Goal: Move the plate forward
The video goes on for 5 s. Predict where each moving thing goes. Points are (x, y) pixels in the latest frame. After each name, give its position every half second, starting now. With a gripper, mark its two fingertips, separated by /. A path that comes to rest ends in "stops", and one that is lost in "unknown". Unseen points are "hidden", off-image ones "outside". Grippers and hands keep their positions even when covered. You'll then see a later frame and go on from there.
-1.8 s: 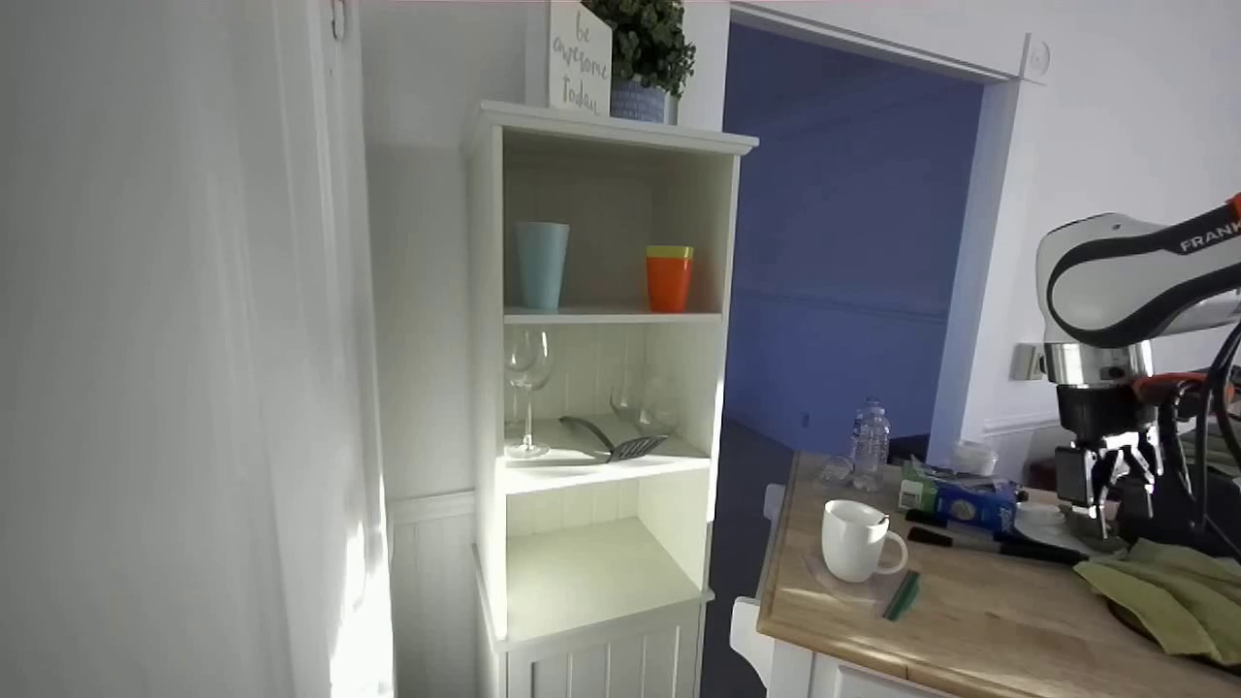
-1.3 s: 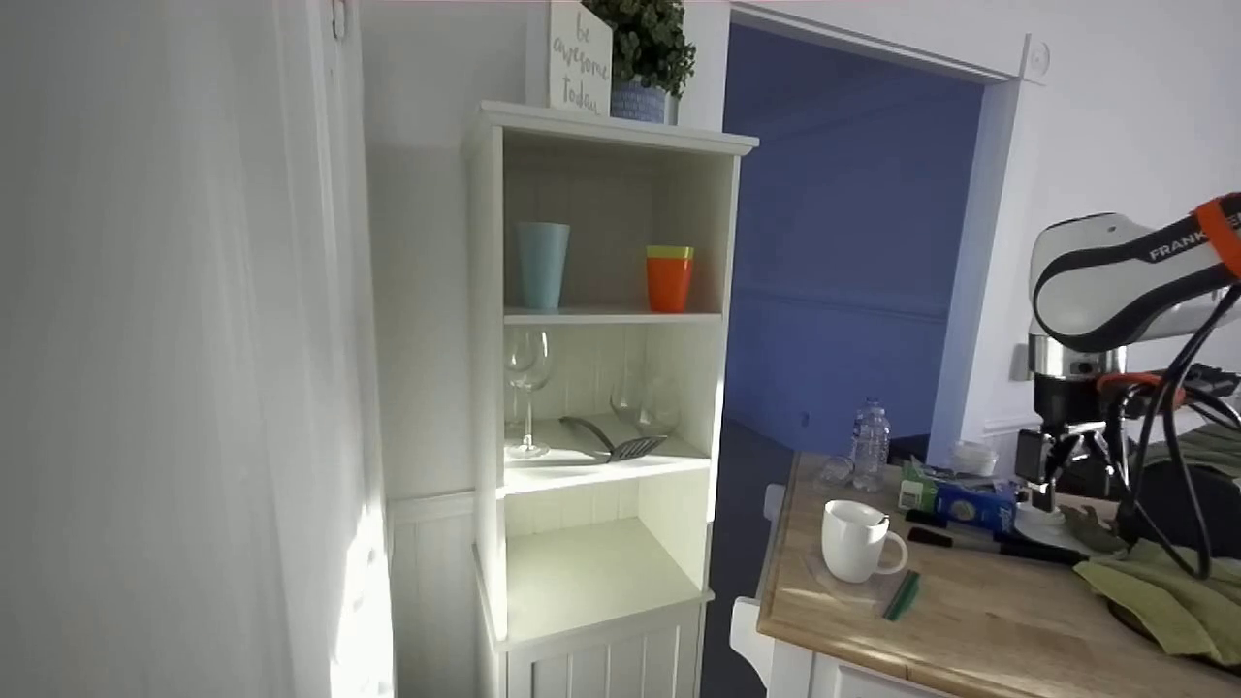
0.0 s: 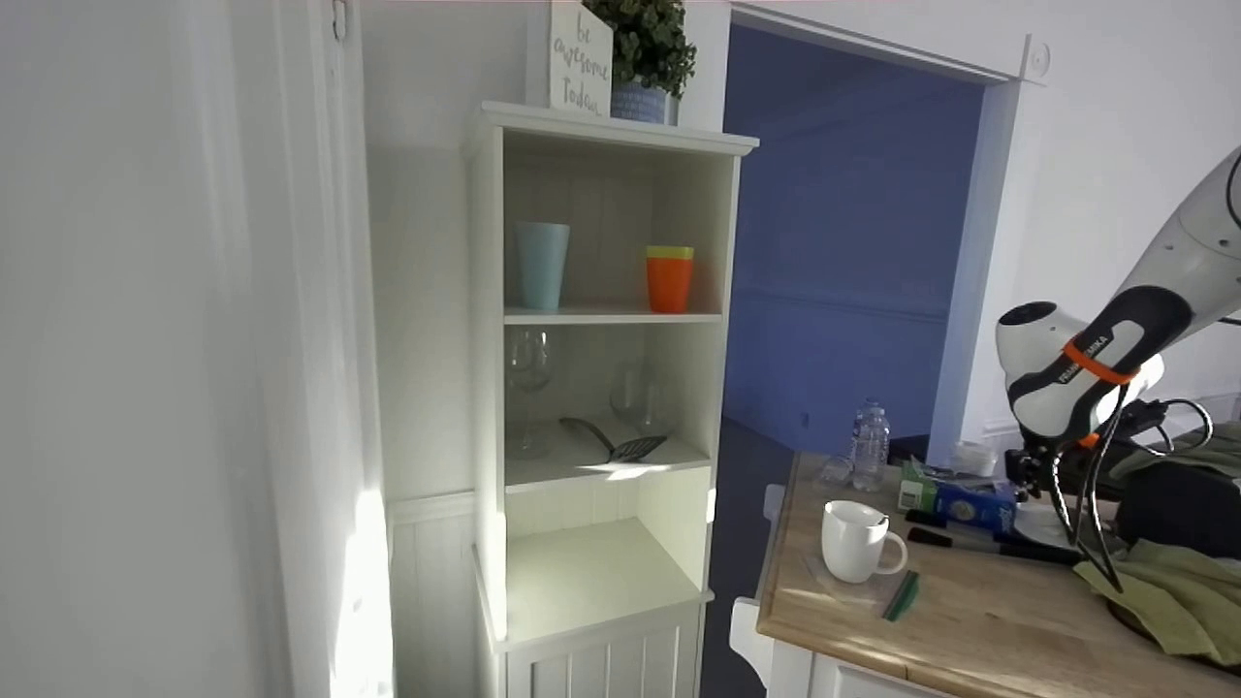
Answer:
gripper: (1083, 471)/(1035, 493) (1082, 476)/(1035, 498) (1075, 495)/(1029, 515) (1074, 507)/(1029, 528) (1068, 517)/(1025, 536) (1060, 528)/(1029, 542) (1050, 534)/(1031, 542) (1042, 532)/(1034, 536) (1051, 524)/(1045, 527) (1060, 513)/(1057, 514) (1052, 504)/(1049, 506)

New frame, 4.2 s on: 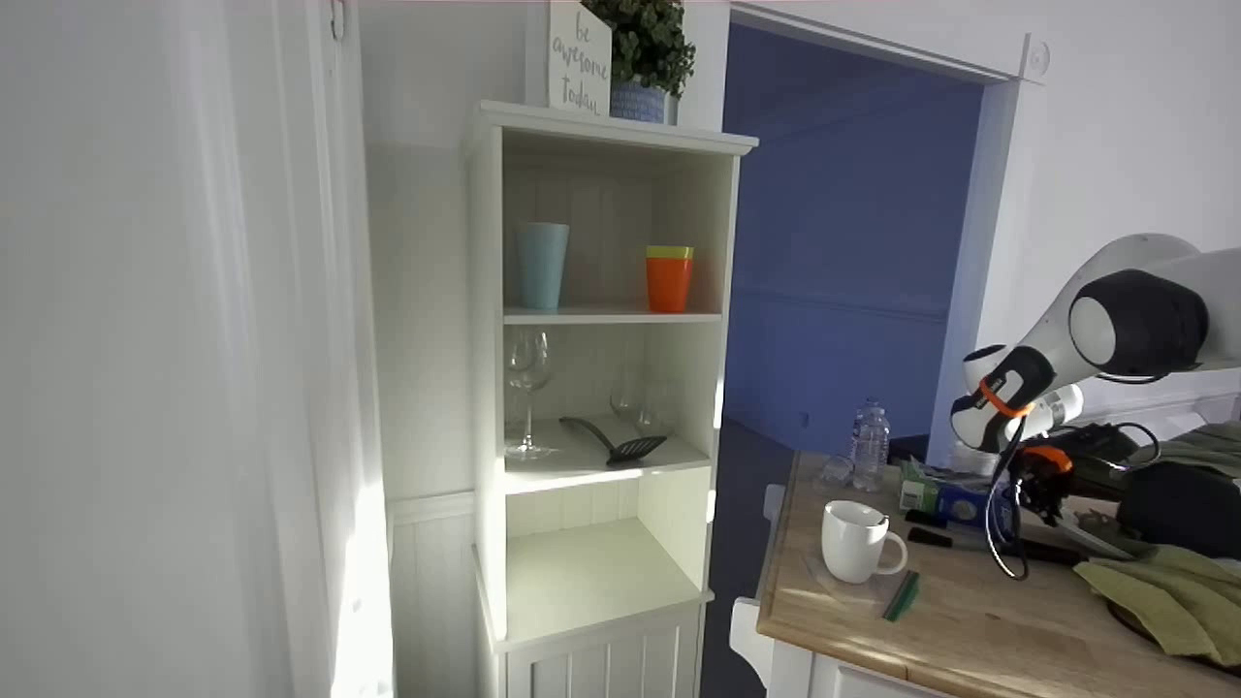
white plate: (1072, 527) (1068, 522) (1064, 517) (1061, 512) (1069, 512) (1083, 539) (1113, 565) (1114, 572) (1109, 586) (1103, 590) (1081, 588)
gripper: (1057, 520)/(1052, 522) (1058, 509)/(1054, 510) (1048, 499)/(1045, 500) (1044, 486)/(1041, 487) (1052, 484)/(1048, 485) (1051, 507)/(1046, 508) (1064, 532)/(1059, 534) (1060, 538)/(1055, 540) (1054, 559)/(1050, 562) (1058, 577)/(1055, 581) (1036, 574)/(1034, 578)

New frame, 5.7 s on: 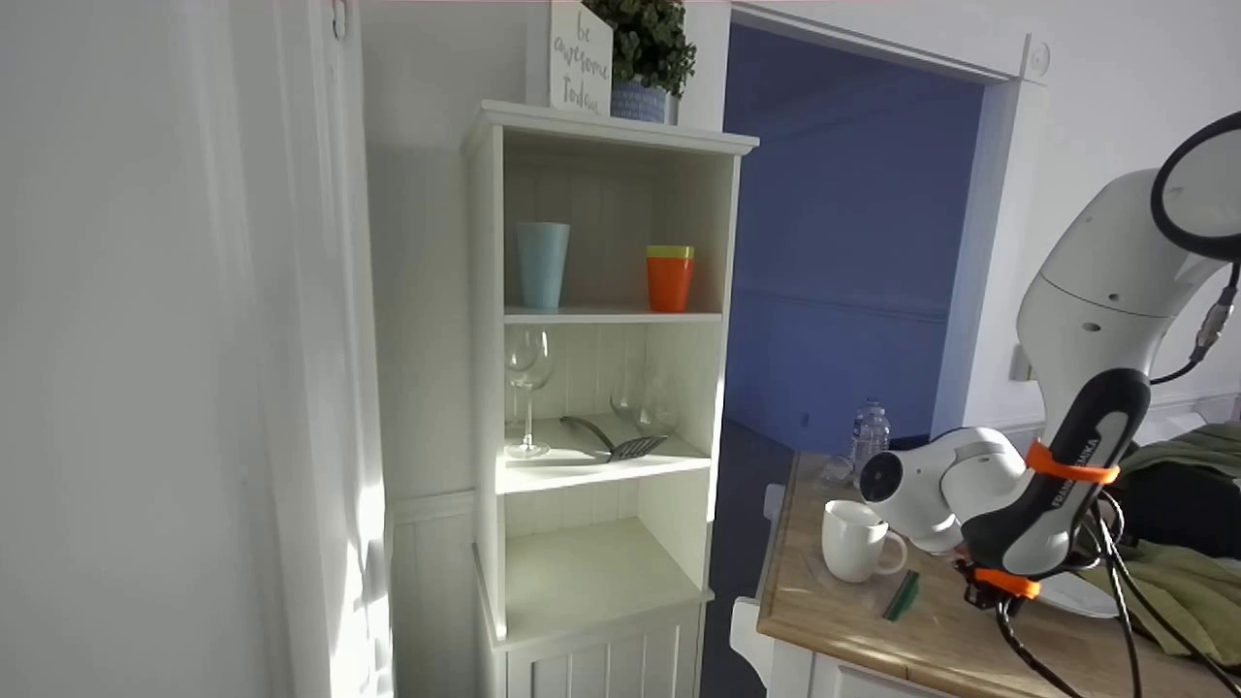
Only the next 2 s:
gripper: (1022, 587)/(1020, 591) (1018, 595)/(1016, 599) (1016, 589)/(1011, 599) (1015, 568)/(997, 605) (1017, 540)/(995, 588)

